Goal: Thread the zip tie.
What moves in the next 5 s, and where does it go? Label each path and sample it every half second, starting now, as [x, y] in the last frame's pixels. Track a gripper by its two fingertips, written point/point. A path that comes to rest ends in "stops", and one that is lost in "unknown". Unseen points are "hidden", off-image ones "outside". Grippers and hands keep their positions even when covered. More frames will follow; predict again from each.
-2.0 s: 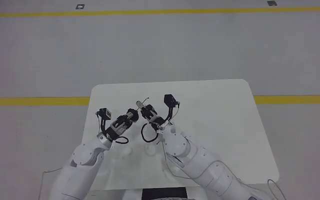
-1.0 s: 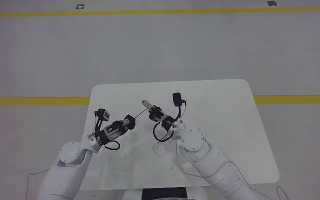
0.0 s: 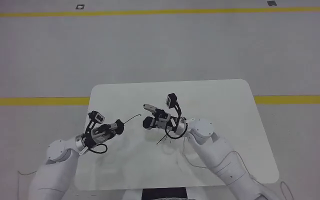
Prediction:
black zip tie: [131, 118] [130, 121] [129, 124] [129, 125] [129, 125] [130, 124] [132, 123] [134, 123] [132, 123] [129, 123] [127, 123]
robot's left gripper: [123, 124]/[123, 124] [121, 130]/[121, 129] [121, 130]/[121, 129] [121, 130]/[121, 129] [121, 130]/[121, 129] [121, 130]/[121, 129] [124, 131]/[120, 126] [125, 132]/[115, 120] [128, 132]/[112, 120] [130, 130]/[112, 117] [132, 131]/[115, 117]
robot's right gripper: [145, 104]/[144, 123] [147, 104]/[141, 127] [147, 106]/[141, 128] [138, 119]/[138, 122] [138, 119]/[137, 123] [138, 120]/[138, 120] [141, 116]/[141, 117] [142, 117]/[142, 117] [140, 117]/[140, 117] [136, 118]/[136, 118] [134, 118]/[133, 118]

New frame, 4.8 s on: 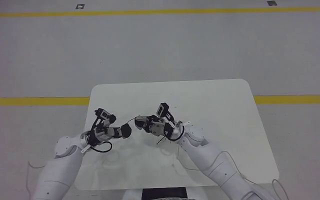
black zip tie: [127, 123] [127, 124] [127, 125] [126, 124] [126, 124] [126, 125] [125, 125] [125, 125] [123, 125] [119, 125] [116, 125]
robot's left gripper: [131, 130]/[113, 117] [132, 131]/[115, 118] [130, 124]/[125, 120] [130, 124]/[127, 121] [131, 124]/[128, 121] [131, 124]/[128, 122] [130, 123]/[129, 123] [130, 124]/[130, 124] [128, 124]/[128, 124] [123, 125]/[123, 125] [119, 123]/[119, 122]
robot's right gripper: [135, 118]/[135, 118] [133, 118]/[133, 119] [135, 121]/[135, 121] [133, 122]/[133, 123] [134, 121]/[134, 121] [132, 122]/[132, 122] [132, 122]/[132, 122] [132, 122]/[132, 123] [144, 109]/[142, 127] [150, 107]/[147, 128] [150, 109]/[154, 126]

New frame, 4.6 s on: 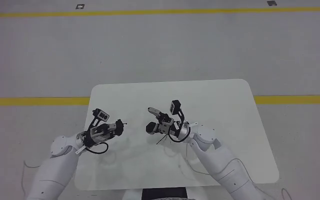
black zip tie: [118, 125] [116, 125] [114, 124] stops
robot's left gripper: [123, 125]/[123, 125] [118, 122]/[118, 122] stops
robot's right gripper: [150, 107]/[147, 128] [150, 110]/[157, 126] [146, 117]/[162, 128] [150, 127]/[170, 130] [148, 128]/[169, 129] [150, 136]/[170, 126] [153, 144]/[170, 125] [154, 145]/[167, 122] [156, 147]/[167, 121] [160, 143]/[164, 125] [162, 140]/[165, 127]

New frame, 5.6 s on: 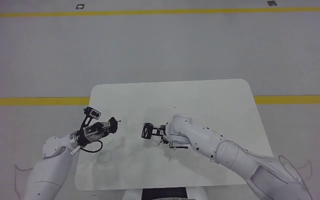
black zip tie: [112, 123] [112, 123] [112, 123] [112, 123] [112, 123] [112, 123] [112, 123] [112, 123] [115, 125] [118, 128] [119, 128]
black zip tie: hidden hidden hidden hidden hidden hidden hidden [168, 135] [156, 128] [143, 121] [139, 118]
robot's left gripper: [117, 122]/[117, 122] [117, 122]/[117, 122] [117, 122]/[117, 122] [117, 122]/[117, 122] [117, 122]/[117, 122] [117, 122]/[117, 122] [117, 122]/[117, 122] [117, 122]/[117, 122] [117, 122]/[117, 122] [122, 125]/[122, 125] [124, 125]/[124, 125]
robot's right gripper: [162, 141]/[165, 128] [163, 139]/[165, 128] [164, 141]/[167, 129] [165, 142]/[167, 129] [163, 142]/[165, 131] [163, 137]/[163, 136] [161, 134]/[161, 134] [156, 127]/[156, 127] [153, 127]/[153, 126] [140, 121]/[140, 121] [137, 121]/[137, 121]

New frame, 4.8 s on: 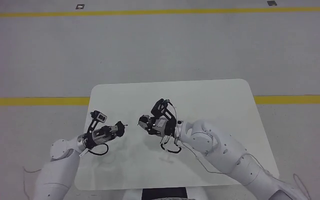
black zip tie: [119, 128] [119, 129] [122, 126] [124, 125] stops
black zip tie: [141, 120] [137, 115] stops
robot's left gripper: [124, 126]/[124, 126] [124, 127]/[124, 127] [128, 124]/[128, 124] [130, 122]/[130, 122] stops
robot's right gripper: [138, 123]/[138, 122] [134, 118]/[134, 118] stops

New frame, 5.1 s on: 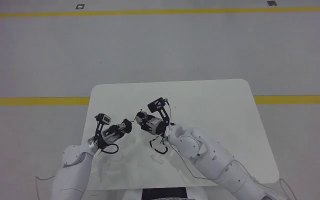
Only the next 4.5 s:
black zip tie: [138, 115] [143, 108] [146, 107] [145, 108] [143, 109] [142, 109] [141, 110] stops
robot's right gripper: [135, 117]/[135, 117] [140, 111]/[140, 111] [143, 109]/[143, 109] [140, 110]/[141, 110] [139, 111]/[139, 111] [138, 111]/[138, 111] [138, 111]/[138, 111] [137, 113]/[138, 113] stops

